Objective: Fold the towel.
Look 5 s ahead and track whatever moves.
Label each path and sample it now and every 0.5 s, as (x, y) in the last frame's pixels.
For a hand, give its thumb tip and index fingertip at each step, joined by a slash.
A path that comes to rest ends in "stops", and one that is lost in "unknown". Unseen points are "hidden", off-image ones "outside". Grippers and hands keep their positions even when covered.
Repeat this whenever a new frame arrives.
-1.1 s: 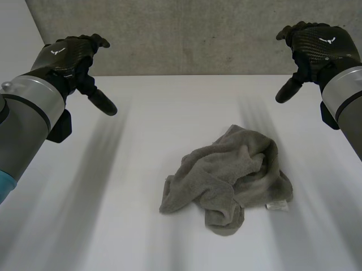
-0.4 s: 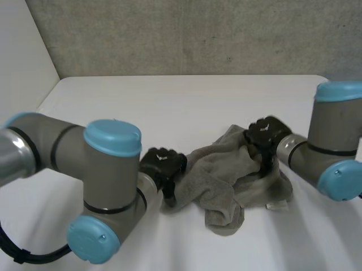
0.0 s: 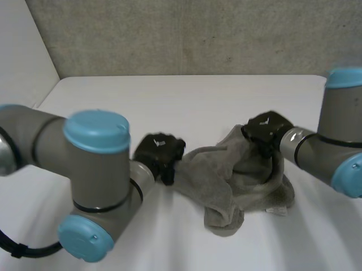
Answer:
gray towel: (233, 180) (193, 159) (217, 210) (217, 211) (219, 200) (139, 12) (166, 139) (173, 157) (174, 158) (164, 159) (158, 166)
left robot hand: (169, 182)/(180, 158) (112, 134)/(124, 108) (100, 237)/(137, 174) (105, 232)/(143, 173) (113, 209)/(140, 180) outside (88, 169)/(97, 141) (93, 185)/(106, 127) (108, 173)/(127, 123) (69, 173)/(68, 126) (61, 196)/(70, 137)
right robot hand: (266, 156)/(245, 135) (261, 174)/(231, 143) (272, 163)/(238, 117) (259, 191)/(227, 160) (252, 156)/(232, 142) outside (257, 156)/(236, 128) (265, 192)/(242, 158) (268, 189)/(247, 156) (268, 194)/(245, 163) (268, 197)/(244, 167)

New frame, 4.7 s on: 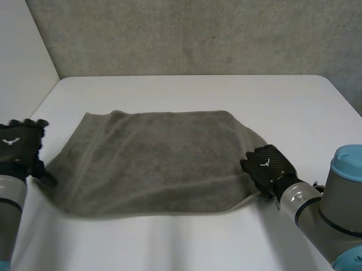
gray towel: (158, 166) (158, 166) (159, 166) (159, 166) (160, 165) (165, 160) (169, 152) (173, 154) (178, 156) (185, 88) (188, 80)
left robot hand: (54, 183)/(46, 124) (66, 204)/(87, 145) (67, 207)/(91, 152) (67, 207)/(90, 156) (66, 207)/(89, 160) (67, 193)/(83, 169) (64, 190)/(78, 165) (67, 163)/(80, 140) (70, 136)/(83, 115) (60, 49)/(72, 33) (85, 76)/(94, 61)
right robot hand: (268, 196)/(244, 166) (268, 197)/(244, 168) (267, 199)/(244, 169) (267, 201)/(244, 171) (267, 202)/(243, 172) (270, 199)/(247, 169) (279, 191)/(260, 158) (294, 154)/(273, 127) (308, 117)/(287, 96) outside (291, 81)/(278, 61)

